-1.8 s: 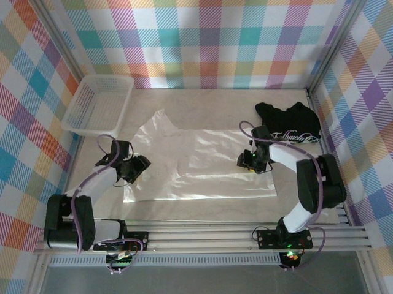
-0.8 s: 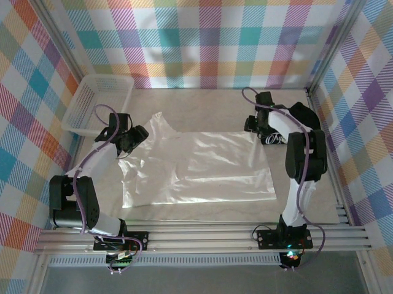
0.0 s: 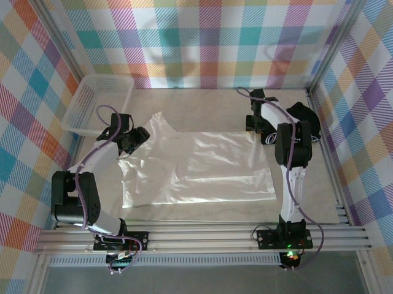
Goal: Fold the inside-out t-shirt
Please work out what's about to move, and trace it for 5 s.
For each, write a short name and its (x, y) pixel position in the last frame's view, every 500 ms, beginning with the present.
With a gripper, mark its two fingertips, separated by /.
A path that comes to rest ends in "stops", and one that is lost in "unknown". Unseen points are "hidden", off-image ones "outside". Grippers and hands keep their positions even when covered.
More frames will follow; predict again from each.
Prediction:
white t-shirt: (193, 164) (193, 164) (193, 164) (193, 164) (193, 164) (193, 164) (193, 164) (193, 164) (194, 170) (194, 175) (195, 176)
robot's left gripper: (136, 144)/(146, 136) (144, 124)/(154, 117) (159, 115)/(166, 112) (155, 116)/(163, 114) (155, 112)/(161, 110) (156, 114)/(160, 113) (156, 113)/(156, 113) (147, 108)/(147, 108) (127, 132)/(127, 132) (131, 151)/(131, 151) (131, 158)/(132, 158)
robot's right gripper: (251, 130)/(260, 131) (254, 129)/(255, 129) (253, 129)/(254, 129) (253, 129)/(253, 129) (253, 129)/(253, 129) (253, 129)/(253, 129) (253, 128)/(253, 128) (253, 123)/(253, 123) (262, 138)/(262, 138) (264, 153)/(264, 153) (265, 160)/(265, 160)

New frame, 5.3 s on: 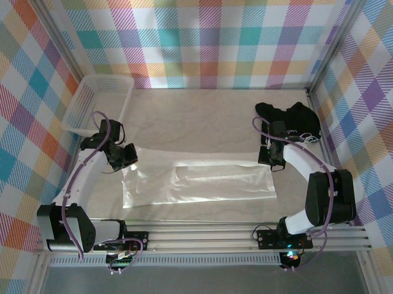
robot's left gripper: (134, 161)/(134, 161) (138, 175)/(138, 175) (140, 175)/(140, 175) (140, 175)/(140, 175) (140, 175)/(140, 175) (139, 175)/(140, 175) (138, 178)/(139, 178) (132, 179)/(140, 175) (134, 156)/(142, 150) (130, 154)/(137, 148) (126, 150)/(138, 141)
robot's right gripper: (266, 160)/(266, 160) (251, 154)/(262, 154) (173, 184)/(182, 167) (147, 185)/(156, 165) (149, 173)/(158, 158) (157, 170)/(158, 167) (159, 178)/(160, 177) (164, 191)/(166, 182) (166, 180)/(171, 170) (169, 188)/(172, 183) (172, 187)/(177, 178)

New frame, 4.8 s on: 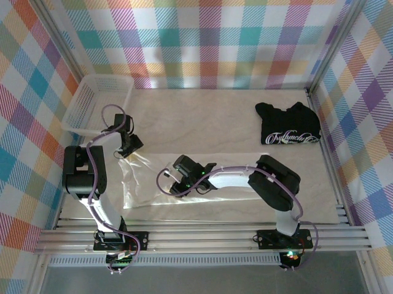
white t-shirt: (196, 178) (196, 178) (196, 178) (196, 178) (198, 178) (198, 177) (179, 171) (161, 171) (159, 172) (165, 172) (170, 173)
robot's left gripper: (129, 152)/(137, 146) (114, 160)/(132, 147) (123, 182)/(140, 170) (127, 181)/(140, 174) (137, 180)/(145, 175) (143, 177)/(144, 176) (124, 155)/(125, 155) (104, 143)/(106, 143) (122, 146)/(123, 146) (158, 156)/(159, 156) (192, 159)/(203, 157)
robot's right gripper: (173, 190)/(178, 183) (173, 187)/(182, 174) (177, 187)/(186, 174) (176, 187)/(186, 174) (176, 187)/(186, 174) (177, 187)/(187, 175) (190, 168)/(202, 158) (212, 159)/(227, 153) (211, 166)/(224, 161) (214, 167)/(228, 162) (224, 163)/(238, 160)

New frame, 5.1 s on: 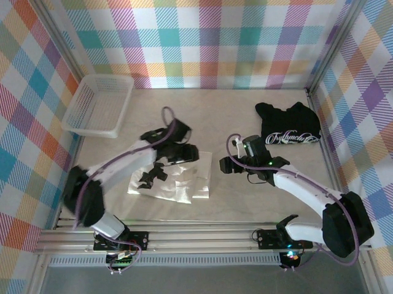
robot's left gripper: (183, 159)/(195, 157) (144, 175)/(155, 169) (159, 180)/(170, 176) (177, 181)/(189, 181) (209, 182)/(216, 182) (175, 162)/(185, 160) (161, 172)/(171, 168) (162, 173)/(172, 169) (169, 176)/(180, 174) (165, 173)/(175, 171) (161, 180)/(171, 178)
robot's right gripper: (221, 164)/(235, 161) (179, 172)/(194, 161) (202, 153)/(213, 149) (210, 154)/(220, 152) (217, 158)/(227, 157) (205, 174)/(214, 172) (195, 183)/(197, 183) (201, 175)/(202, 175) (208, 183)/(210, 182) (198, 185)/(205, 181) (197, 193)/(199, 192)

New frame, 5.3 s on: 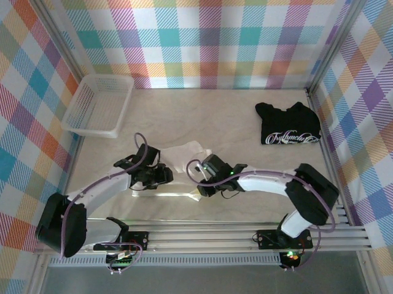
white t-shirt: (174, 171) (174, 171) (183, 170) (184, 171) (185, 172) (193, 173) (193, 173) (193, 173) (193, 173) (193, 172) (194, 169)
robot's left gripper: (159, 180)/(170, 178) (143, 184)/(153, 179) (178, 199)/(187, 197) (171, 163)/(179, 160) (155, 181)/(164, 175) (154, 171)/(165, 165) (156, 150)/(169, 144) (159, 152)/(172, 147) (166, 149)/(174, 146) (176, 147)/(178, 147) (172, 143)/(172, 142)
robot's right gripper: (201, 189)/(205, 186) (200, 190)/(204, 189) (207, 162)/(211, 162) (211, 145)/(219, 145) (203, 166)/(212, 166) (212, 146)/(225, 145) (206, 138)/(221, 139) (206, 141)/(218, 142) (204, 144)/(212, 145) (205, 144)/(209, 145) (208, 136)/(209, 136)

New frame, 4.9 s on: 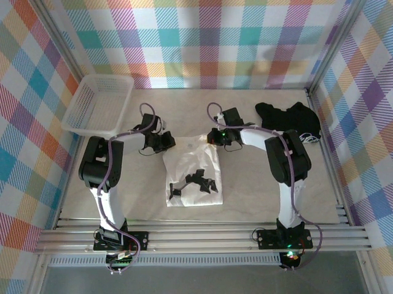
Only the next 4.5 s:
white t-shirt: (193, 171) (197, 162) (200, 153) (202, 147) stops
robot's left gripper: (173, 144)/(174, 144) (173, 118)/(173, 118) (171, 83)/(172, 83) (191, 144)/(191, 144) (180, 140)/(181, 140) (169, 138)/(178, 135) (170, 148)/(178, 145) (179, 157)/(182, 155) stops
robot's right gripper: (208, 140)/(209, 140) (207, 113)/(207, 113) (212, 84)/(212, 84) (223, 143)/(223, 143) (218, 130)/(219, 130) (216, 129)/(225, 129) (219, 134)/(234, 135) (213, 143)/(226, 146) (211, 144)/(217, 146) (216, 144)/(218, 144)

